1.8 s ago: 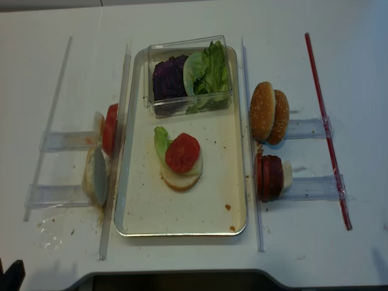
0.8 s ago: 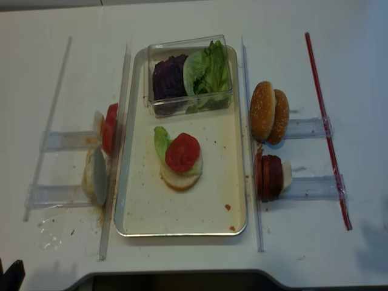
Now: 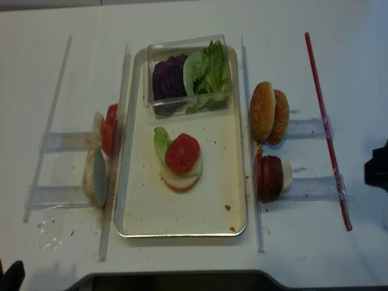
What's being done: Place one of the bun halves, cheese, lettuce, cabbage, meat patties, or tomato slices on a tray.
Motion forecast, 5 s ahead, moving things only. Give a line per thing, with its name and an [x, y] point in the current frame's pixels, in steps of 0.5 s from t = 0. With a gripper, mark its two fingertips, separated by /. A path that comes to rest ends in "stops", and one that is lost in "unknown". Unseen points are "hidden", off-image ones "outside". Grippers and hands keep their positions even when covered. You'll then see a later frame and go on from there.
right gripper: [366, 183]/[387, 194] [342, 181]/[383, 189] [304, 178]/[346, 183] [266, 177]/[306, 178] [241, 176]/[280, 176] [234, 177]/[273, 177] [230, 178]/[269, 178] [231, 181]/[268, 179] [240, 180]/[265, 179] [253, 178]/[262, 178] [256, 175]/[262, 175]

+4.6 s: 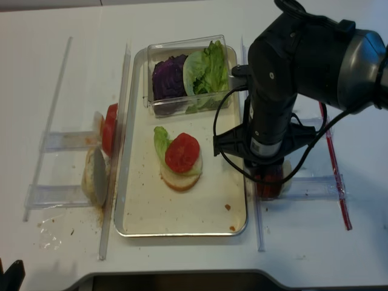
round pink meat slice: [259, 176] [260, 173] [249, 167] [222, 156] [195, 145] [178, 144] [170, 147] [168, 147] [171, 146] [165, 143] [171, 150]
right gripper: [255, 178]/[261, 178] [256, 174]/[262, 174] [247, 167]/[253, 168] [222, 157]/[227, 158] [196, 147]/[202, 148] [179, 146]/[185, 146] [170, 149]/[176, 149] [167, 149]/[173, 150] [171, 148]/[177, 148] [166, 145]/[171, 145] [173, 152]/[179, 151]

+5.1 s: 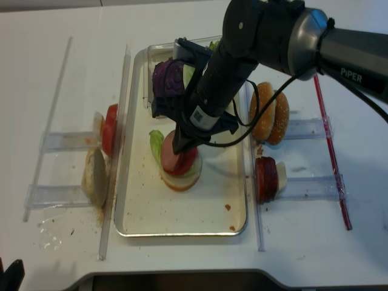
round pink meat slice: [172, 152] [177, 155] stops
right gripper: [175, 153]/[180, 152] [181, 158]/[190, 158] [182, 161]/[210, 161] [191, 132]/[221, 129] [207, 99]/[238, 99] [255, 92]/[287, 92] [304, 86]/[337, 85] [353, 79]/[386, 78] [377, 147]/[387, 152] outside outside

